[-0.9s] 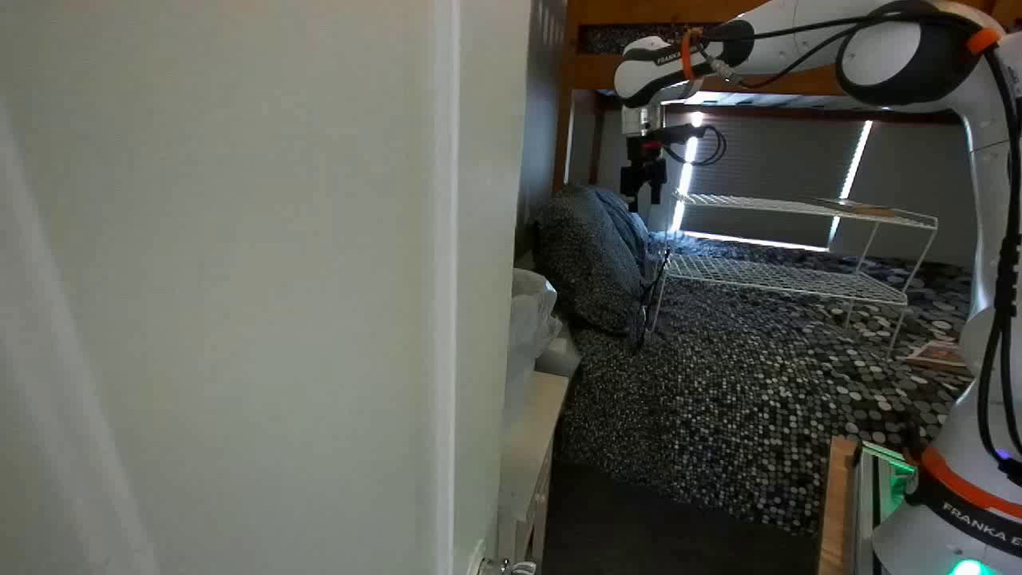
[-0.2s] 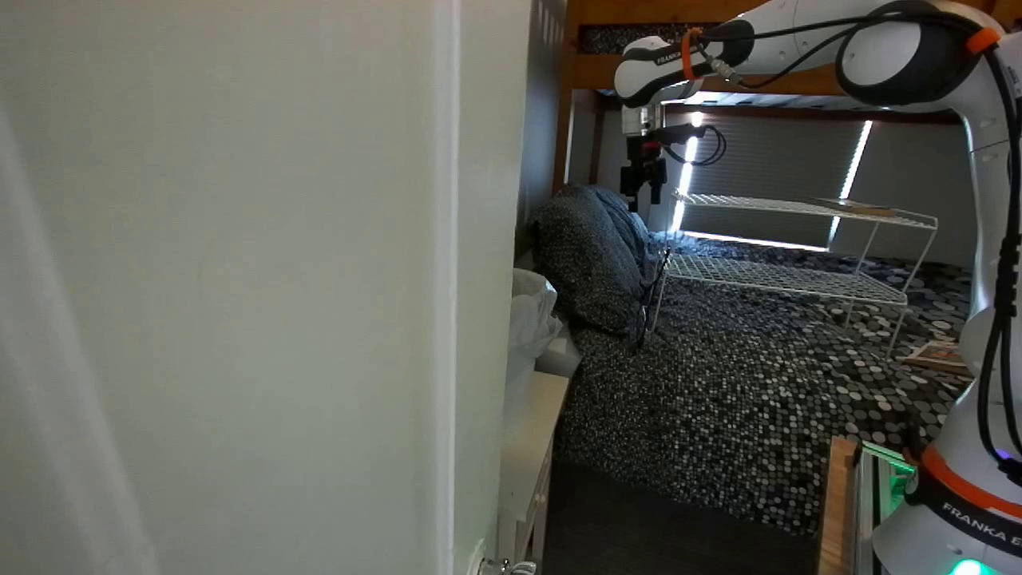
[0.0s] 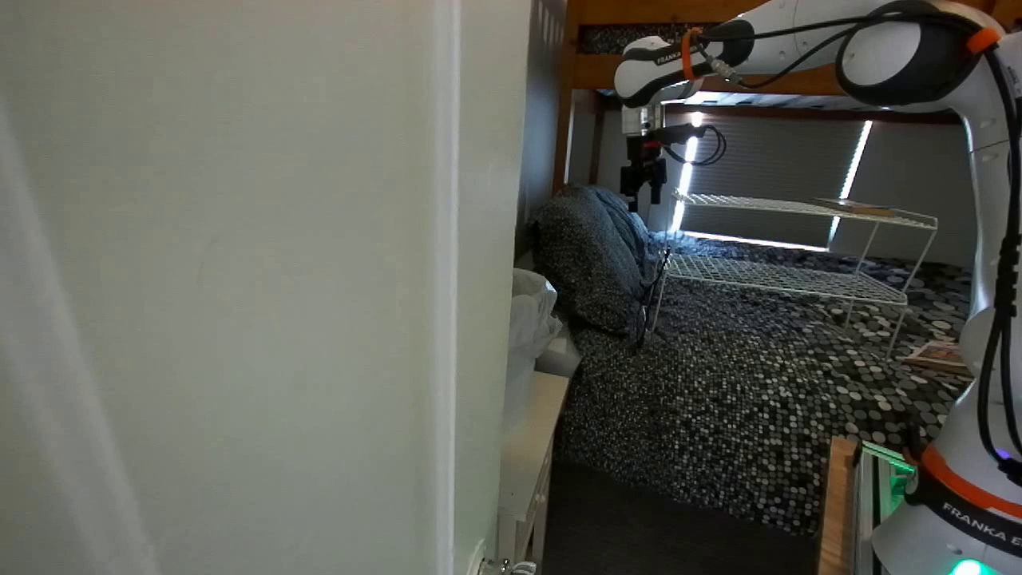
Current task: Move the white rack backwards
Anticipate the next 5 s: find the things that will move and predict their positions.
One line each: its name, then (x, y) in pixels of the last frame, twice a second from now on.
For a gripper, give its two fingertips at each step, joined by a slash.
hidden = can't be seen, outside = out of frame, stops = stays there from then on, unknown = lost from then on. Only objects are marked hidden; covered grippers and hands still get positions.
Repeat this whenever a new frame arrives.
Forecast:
gripper: (656, 204)/(636, 212) (657, 203)/(637, 212) (691, 166)/(668, 171) (755, 148)/(723, 144) (746, 152)/(713, 147) (729, 153)/(692, 147) (715, 165)/(678, 160) (709, 171)/(673, 166) (708, 174)/(672, 169) (699, 180)/(665, 175) (695, 186)/(662, 181)

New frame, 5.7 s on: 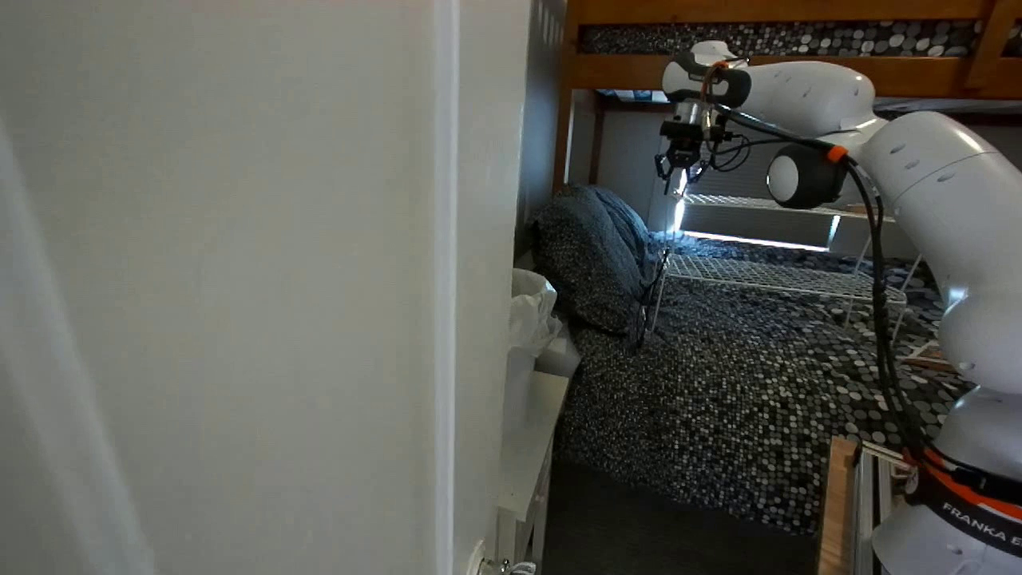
white wire rack: (794, 259) (794, 259) (797, 254) (806, 248) (811, 246) (817, 246) (817, 247) (816, 247) (811, 250) (806, 253) (804, 256)
gripper: (683, 197)/(668, 195) (683, 196)/(679, 196) (691, 189)/(688, 188) (713, 175)/(709, 174) (724, 173)/(721, 172) (734, 171)/(731, 171) (736, 171)/(733, 170) (731, 174)/(728, 173) (721, 177)/(718, 176) (709, 190)/(705, 189) (738, 185)/(716, 180)

